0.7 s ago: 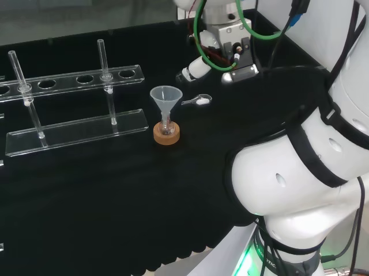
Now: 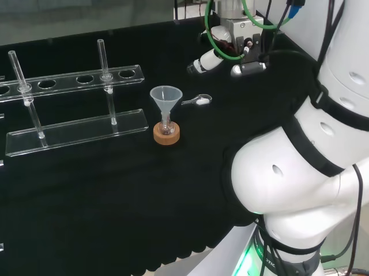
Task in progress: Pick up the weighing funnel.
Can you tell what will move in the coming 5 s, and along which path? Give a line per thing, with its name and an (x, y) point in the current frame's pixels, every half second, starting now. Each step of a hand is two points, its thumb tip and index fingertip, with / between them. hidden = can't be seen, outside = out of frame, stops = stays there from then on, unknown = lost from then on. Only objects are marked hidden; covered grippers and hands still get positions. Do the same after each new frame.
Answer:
white robot hand: (190, 70)/(201, 39) (200, 70)/(207, 42) (206, 75)/(210, 49) (204, 86)/(207, 63) (201, 97)/(205, 77) (200, 102)/(203, 84) (200, 103)/(202, 86) (199, 104)/(202, 89) stops

